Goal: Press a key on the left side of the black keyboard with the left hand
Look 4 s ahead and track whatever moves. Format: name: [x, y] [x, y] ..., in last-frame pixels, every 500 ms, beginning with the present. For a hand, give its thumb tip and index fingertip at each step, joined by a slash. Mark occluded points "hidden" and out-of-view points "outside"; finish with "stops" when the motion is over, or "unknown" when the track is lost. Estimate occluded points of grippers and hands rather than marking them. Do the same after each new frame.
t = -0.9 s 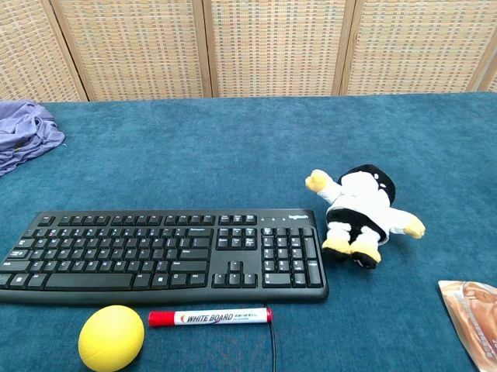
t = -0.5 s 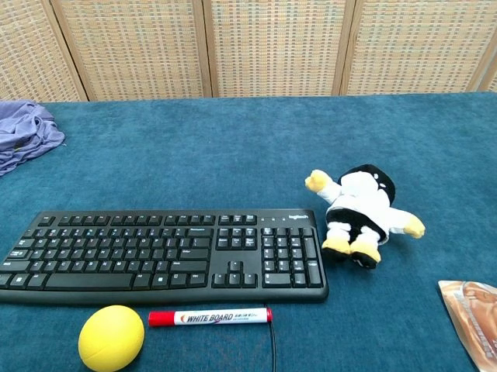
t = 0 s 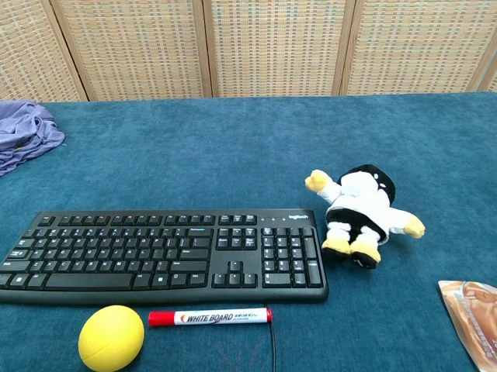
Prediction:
left robot hand: outside outside [0, 136]/[2, 113] [0, 200]/[47, 193] [0, 230]/[62, 237] [15, 245]/[71, 257] [27, 250]/[77, 264] [34, 251]/[82, 264] [37, 253]/[84, 265]

